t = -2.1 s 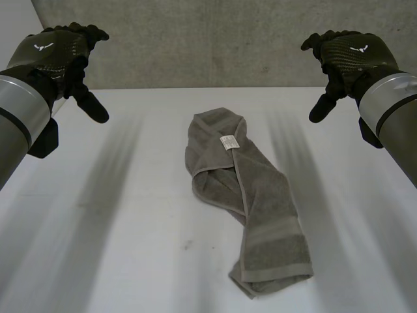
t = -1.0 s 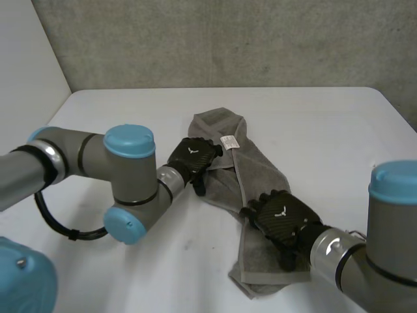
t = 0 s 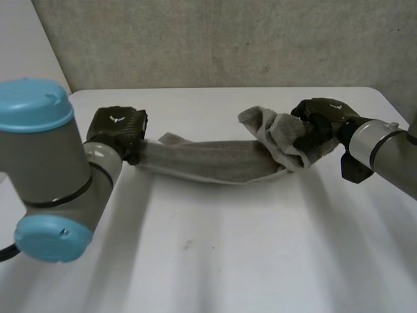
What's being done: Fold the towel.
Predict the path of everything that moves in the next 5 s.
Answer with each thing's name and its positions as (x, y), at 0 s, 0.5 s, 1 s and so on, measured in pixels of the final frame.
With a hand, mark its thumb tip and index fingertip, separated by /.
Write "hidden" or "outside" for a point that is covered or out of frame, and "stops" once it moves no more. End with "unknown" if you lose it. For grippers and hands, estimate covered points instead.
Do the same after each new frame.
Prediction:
gray towel: (238, 153) (224, 183) (220, 183) (215, 165) (209, 135) (186, 75) (189, 177) stops
left hand: (135, 161)/(144, 137) (137, 179)/(147, 154) (126, 182)/(135, 159) (115, 154)/(122, 131) (103, 101)/(105, 78) (76, 44)/(78, 37) (108, 202)/(109, 174) (112, 197)/(112, 138) (103, 227)/(127, 164) (105, 231)/(131, 171) (108, 235)/(135, 178)
right hand: (298, 145)/(294, 117) (298, 170)/(284, 118) (254, 185)/(236, 149) (254, 157)/(240, 135) (284, 101)/(270, 77) (313, 55)/(297, 39) (306, 197)/(281, 169) (295, 175)/(266, 127) (278, 179)/(258, 150) (276, 172)/(258, 149) (275, 166)/(259, 147)

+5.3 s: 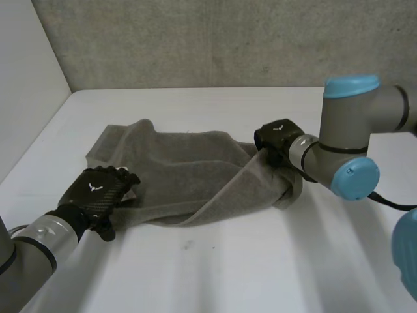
gray towel: (187, 176) (189, 166) (191, 163) (194, 160) (198, 167) (195, 177) (193, 168) (193, 162) (192, 163) (191, 166) (191, 166)
left hand: (109, 237)/(137, 182) (130, 231)/(150, 188) (136, 236)/(153, 199) (131, 225)/(144, 196) (114, 193)/(127, 171) (115, 185)/(128, 165) (126, 202)/(139, 181) (124, 208)/(139, 179) (109, 213)/(126, 175) (96, 219)/(113, 184) (97, 212)/(110, 187)
right hand: (274, 162)/(259, 147) (280, 122)/(268, 110) (298, 112)/(287, 101) (312, 109)/(301, 98) (308, 146)/(296, 135) (297, 170)/(280, 151) (299, 184)/(284, 169) (311, 186)/(296, 174) (322, 184)/(309, 172) (324, 186)/(311, 174) (324, 187)/(311, 175)

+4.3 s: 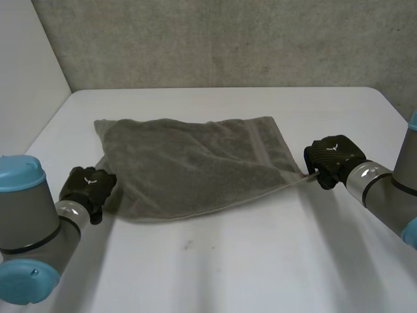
gray towel: (191, 166) (191, 166) (191, 166) (200, 181) (210, 200) (202, 186) (210, 170) (209, 172) (208, 173) (214, 173) (218, 173)
left hand: (96, 221)/(113, 183) (97, 215)/(111, 186) (96, 208)/(108, 187) (79, 231)/(100, 205) (64, 255)/(93, 222) (85, 188)/(104, 166) (114, 152)/(128, 132) (107, 151)/(123, 119) (91, 186)/(109, 140) (86, 205)/(106, 153) (87, 206)/(107, 154)
right hand: (324, 185)/(311, 173) (324, 186)/(311, 175) (324, 187)/(311, 175) (344, 208)/(327, 197) (363, 225)/(342, 213) (328, 167)/(311, 147) (319, 139)/(307, 118) (321, 144)/(302, 102) (324, 177)/(307, 145) (337, 184)/(324, 162) (295, 171)/(281, 148)

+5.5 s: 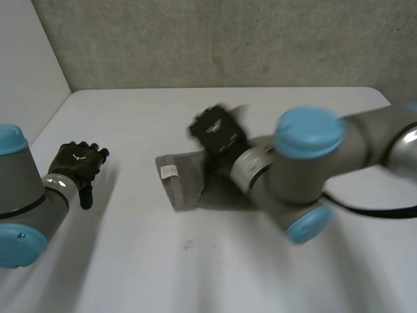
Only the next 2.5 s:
gray towel: (218, 173) (218, 177) (223, 179) (212, 180) (195, 178) (193, 179)
left hand: (87, 206)/(106, 154) (104, 199)/(124, 146) (154, 205)/(171, 153) (165, 202)/(181, 145) (135, 181)/(145, 118) (164, 168)/(174, 106)
right hand: (210, 160)/(192, 132) (225, 190)/(192, 138) (278, 202)/(255, 171) (256, 183)/(237, 159) (206, 192)/(175, 154) (224, 195)/(197, 144)

